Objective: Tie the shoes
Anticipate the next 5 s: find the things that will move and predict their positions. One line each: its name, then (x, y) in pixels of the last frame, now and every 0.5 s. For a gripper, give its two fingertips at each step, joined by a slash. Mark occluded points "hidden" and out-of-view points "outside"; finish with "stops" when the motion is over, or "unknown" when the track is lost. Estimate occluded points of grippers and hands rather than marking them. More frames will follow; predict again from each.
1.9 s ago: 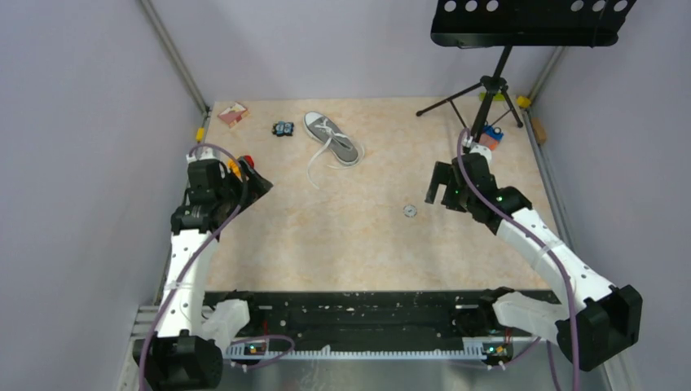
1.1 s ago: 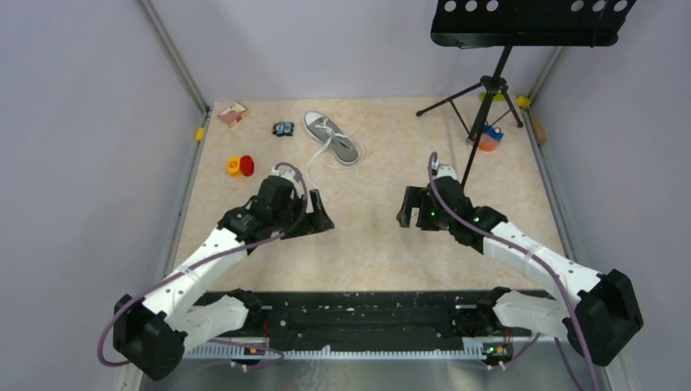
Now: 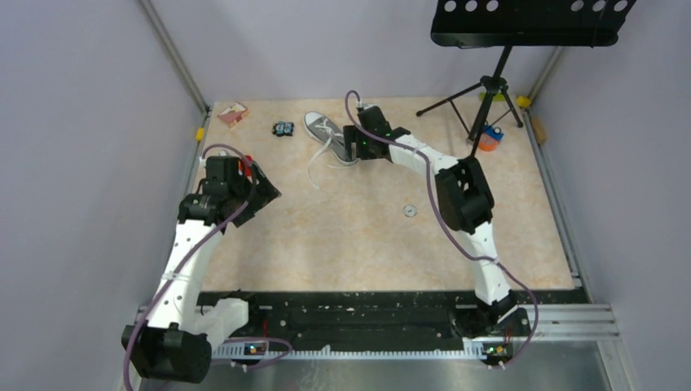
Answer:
grey sneaker with white laces: (331, 138) (334, 140) (356, 156) (382, 176) (344, 219) (344, 221) (344, 221) (354, 217) (367, 219) stops
robot's left gripper: (254, 213)/(278, 194) (260, 220)/(284, 201) (265, 221)/(288, 203) (275, 226)/(296, 208) (276, 225)/(297, 209) (312, 227)/(332, 215) (316, 220)/(332, 210) (339, 208)/(340, 208) (379, 201)/(381, 200) (359, 207)/(377, 202) (327, 185)/(347, 176)
robot's right gripper: (345, 158)/(368, 156) (351, 157)/(351, 157) (381, 176)/(382, 176) (399, 198)/(399, 198) (362, 220)/(385, 225) (384, 193)/(405, 195) (381, 198)/(387, 196) (400, 199)/(400, 199) (425, 202)/(425, 202) (405, 213)/(426, 215) (365, 217)/(385, 213)

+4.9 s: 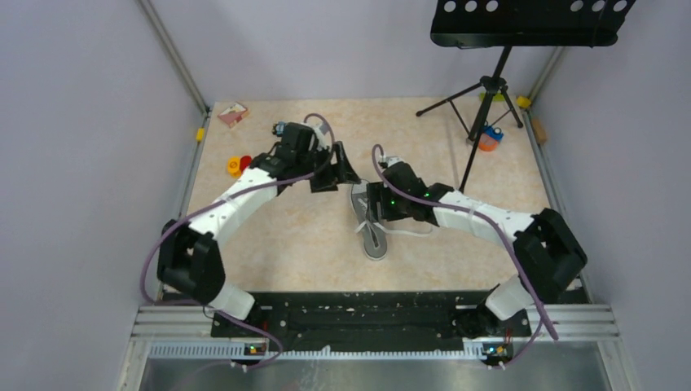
grey sneaker with white laces: (369, 220) (381, 218) (397, 223) (401, 224) (401, 224) (391, 226) (384, 227) stops
robot's left gripper: (338, 187)/(358, 180) (310, 209)/(321, 202) (345, 230)/(359, 222) (373, 215)/(382, 209) (378, 226)/(386, 221) (363, 220)/(363, 220) (341, 213)/(341, 213) (344, 218)/(344, 218) (344, 221)/(344, 221) (343, 222)/(349, 220) (347, 224)/(357, 217)
robot's right gripper: (368, 216)/(388, 213) (376, 214)/(376, 214) (402, 222)/(402, 222) (403, 220)/(403, 220) (404, 222)/(404, 222) (396, 223)/(396, 223) (374, 214)/(391, 215) (434, 218)/(453, 225) (436, 214)/(443, 217) (440, 204)/(440, 204) (435, 201)/(435, 201)

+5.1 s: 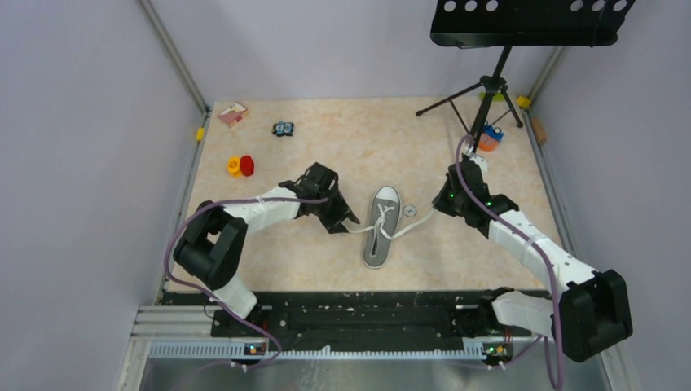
robot's left gripper: (349, 230)/(358, 221) (349, 237)/(358, 228) (347, 219)/(347, 219) (354, 206)/(354, 206) (361, 206)/(361, 206) (364, 209)/(364, 209) (371, 198)/(371, 198) (371, 205)/(371, 205) stops
robot's right gripper: (435, 201)/(435, 201) (436, 203)/(436, 203) (424, 184)/(424, 184) (365, 178)/(365, 178) (360, 210)/(360, 210) (359, 217)/(367, 218) (384, 205)/(394, 206) (370, 218)/(381, 219) (358, 225)/(369, 228) (353, 226)/(363, 231) (351, 222)/(363, 231)

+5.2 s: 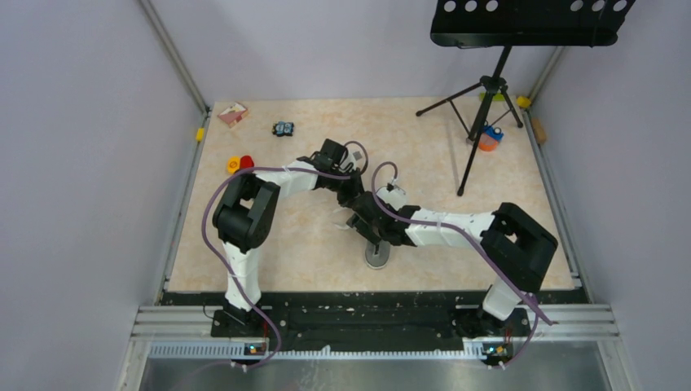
robot's left gripper: (372, 210)/(372, 210) (368, 215)/(368, 215) (367, 214)/(367, 214) (367, 215)/(367, 215) (367, 206)/(367, 206) (364, 210)/(364, 210) (361, 211)/(361, 211) (358, 214)/(358, 214) (360, 211)/(360, 211) (366, 205)/(366, 205) (372, 213)/(372, 213)
robot's right gripper: (349, 222)/(361, 231) (360, 227)/(360, 227) (368, 218)/(368, 218) (368, 222)/(375, 224) (348, 222)/(357, 227) (343, 225)/(355, 233) (345, 229)/(354, 234) (351, 229)/(351, 229) (355, 216)/(355, 216) (369, 214)/(369, 214) (382, 213)/(382, 213)

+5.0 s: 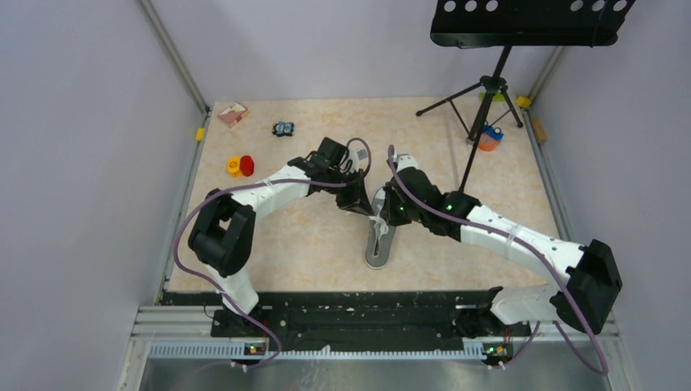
robot's right gripper: (382, 213)/(382, 213) (380, 208)/(380, 208) (384, 208)/(384, 208) (386, 208)/(386, 208) (390, 229)/(390, 229) (385, 226)/(388, 225) (384, 223)/(390, 221) (382, 224)/(388, 222) (384, 224)/(384, 224) (392, 222)/(392, 222) (392, 221)/(392, 221)

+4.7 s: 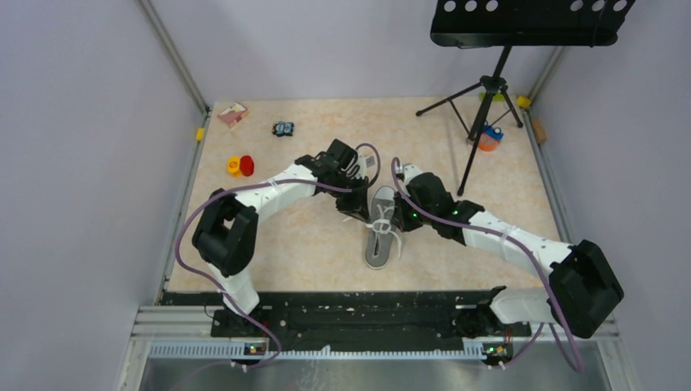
robot's left gripper: (368, 220)/(369, 220) (359, 218)/(371, 219) (366, 207)/(369, 208) (373, 207)/(379, 211) (378, 214)/(383, 218) (379, 221)/(382, 223) stops
robot's right gripper: (392, 221)/(392, 221) (392, 222)/(392, 222) (392, 221)/(392, 221) (392, 220)/(392, 220) (393, 222)/(393, 222) (393, 222)/(393, 222) (391, 222)/(395, 221) (390, 232)/(399, 228) (386, 236)/(393, 233) (391, 234)/(391, 234) (391, 229)/(391, 229)

